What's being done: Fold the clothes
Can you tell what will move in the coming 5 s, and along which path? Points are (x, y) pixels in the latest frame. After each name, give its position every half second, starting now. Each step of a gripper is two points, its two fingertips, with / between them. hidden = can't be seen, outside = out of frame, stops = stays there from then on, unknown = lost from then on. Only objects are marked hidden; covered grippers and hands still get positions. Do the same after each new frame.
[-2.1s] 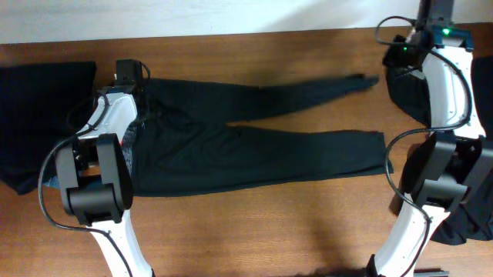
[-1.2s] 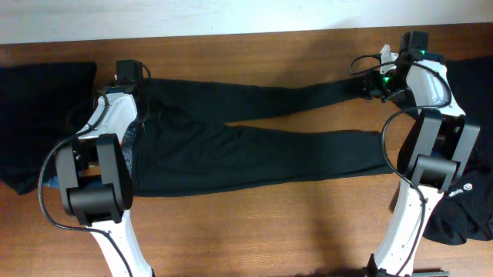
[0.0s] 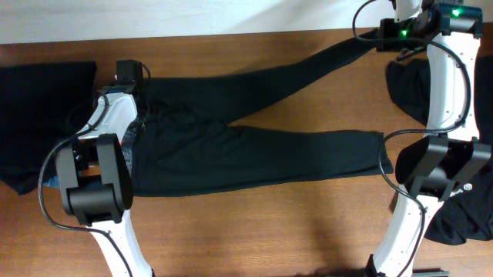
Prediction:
robot's left gripper: (142, 116)/(146, 115) (142, 117)/(146, 115) (142, 117)/(146, 116) (142, 117)/(146, 116) (142, 117)/(146, 116) (142, 117)/(146, 116) (133, 119)/(151, 115) (116, 137)/(152, 130) (104, 161)/(147, 149) (111, 193)/(145, 176) (117, 198)/(150, 180)
robot's right gripper: (375, 39)/(375, 39) (396, 53)/(430, 64) (378, 58)/(407, 64) (347, 77)/(369, 80) (359, 80)/(359, 80) (374, 62)/(380, 64) (379, 68)/(409, 78) (402, 92)/(439, 106) (398, 134)/(438, 150) (373, 151)/(405, 164) (368, 158)/(398, 172)

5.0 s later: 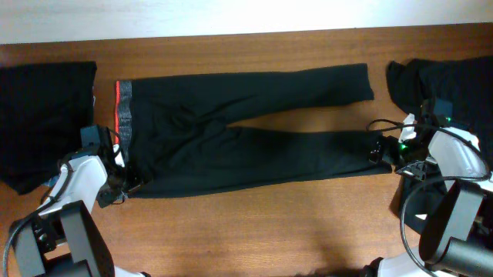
black leggings with red-trimmed waistband: (237, 133) (237, 133) (237, 133) (236, 133) (234, 134) (233, 135) (230, 137) (227, 141) (223, 145) (224, 140) (233, 128)
robot's left gripper: (117, 198)/(150, 180) (119, 206)/(151, 187) (112, 201)/(138, 186) (111, 200)/(135, 185) (124, 191)/(125, 190) (124, 194)/(126, 193) (124, 194)/(126, 193) (127, 210)/(129, 209) (118, 213)/(120, 212) (108, 196)/(110, 195) (105, 158)/(107, 156)
robot's right gripper: (368, 158)/(398, 172) (366, 162)/(395, 175) (366, 162)/(395, 175) (366, 162)/(395, 175) (366, 162)/(395, 175) (366, 163)/(394, 175) (375, 173)/(381, 176) (379, 172)/(379, 172) (393, 167)/(393, 167) (408, 168)/(408, 168) (394, 141)/(394, 141)

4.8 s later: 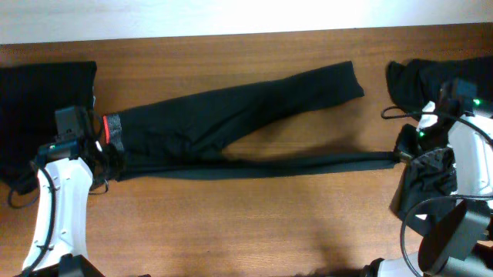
black leggings with red-trimmed waistband: (230, 132) (236, 123) (242, 115) (244, 113) (242, 111) (240, 109) (240, 109) (240, 109) (239, 116) (256, 129) (260, 129)
robot's left gripper: (108, 172)/(110, 171) (101, 144)/(103, 143) (104, 135)/(106, 134) (118, 125)/(119, 124) (101, 110)/(123, 96) (109, 137)/(138, 119) (112, 149)/(142, 131) (112, 151)/(142, 133) (114, 161)/(145, 143) (102, 182)/(135, 165) (111, 140)/(142, 126)
robot's right gripper: (398, 157)/(398, 157) (392, 121)/(392, 121) (378, 102)/(378, 102) (371, 91)/(371, 91) (353, 59)/(384, 66) (346, 82)/(377, 89) (344, 82)/(374, 86) (340, 87)/(362, 89) (354, 109)/(354, 109) (384, 145)/(384, 145) (380, 137)/(392, 140)

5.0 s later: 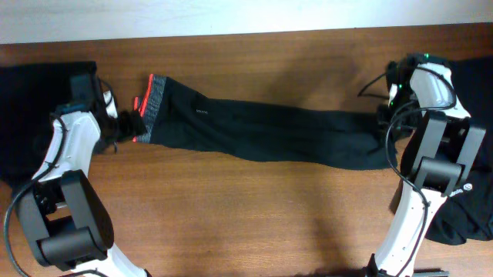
black leggings with red-trimmed waistband: (260, 129) (260, 129) (260, 129) (259, 130) (258, 132) (260, 134) (257, 142) (254, 146) stops
robot's left gripper: (111, 140)/(142, 126) (116, 97)/(149, 88) (128, 112)/(159, 104) (136, 114)/(165, 107) (158, 123)/(158, 123) (152, 123)/(152, 123) (140, 156)/(141, 156) (136, 159)/(136, 159) stops
robot's right gripper: (380, 137)/(392, 140) (381, 99)/(400, 104) (381, 101)/(398, 106) (381, 101)/(398, 106) (381, 101)/(398, 106) (381, 101)/(397, 106) (381, 101)/(398, 106) (374, 118)/(392, 121) (369, 129)/(384, 131) (375, 129)/(375, 129) (369, 122)/(384, 124)

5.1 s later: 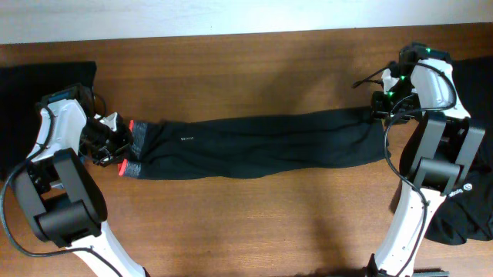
black leggings with red-trimmed waistband: (254, 146) (254, 145) (254, 144) (254, 142) (253, 144) (252, 146) (251, 148) (251, 148) (250, 148) (261, 146) (265, 145)
robot's left gripper: (136, 160)/(136, 159) (136, 160)/(136, 159) (136, 160)/(136, 159) (136, 162)/(137, 162) (134, 171)/(134, 171) (125, 175)/(141, 167) (141, 144)/(152, 139) (137, 166)/(150, 162) (136, 168)/(150, 164) (140, 139)/(155, 133) (141, 139)/(156, 133)
robot's right gripper: (370, 122)/(384, 124) (377, 124)/(377, 124) (385, 99)/(385, 99) (389, 96)/(389, 96) (390, 103)/(390, 103) (387, 102)/(400, 105) (378, 111)/(402, 119) (367, 114)/(388, 124) (361, 118)/(362, 118) (404, 114)/(405, 114) (350, 113)/(350, 113)

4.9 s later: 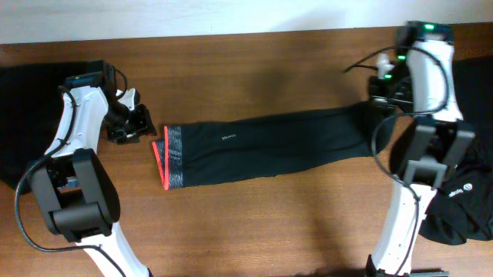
black leggings with red-trimmed waistband: (270, 145) (252, 148) (246, 148) (246, 148) (250, 148) (247, 145) (199, 135) (185, 131) (204, 134) (215, 136) (214, 138)
robot's left gripper: (141, 139)/(156, 133) (141, 139)/(156, 133) (141, 139)/(156, 133) (142, 162)/(169, 150) (170, 168)/(188, 159) (167, 148)/(167, 148) (123, 133)/(123, 133) (130, 112)/(131, 112) (202, 105)/(202, 105) (224, 113)/(224, 113) (238, 118)/(266, 120)
robot's right gripper: (367, 113)/(367, 113) (281, 126)/(282, 126) (262, 133)/(277, 128) (327, 118)/(345, 116) (327, 118)/(345, 116) (327, 119)/(345, 117) (330, 116)/(348, 115) (336, 115)/(353, 115) (335, 115)/(353, 115) (331, 116)/(349, 115) (331, 116)/(349, 115)

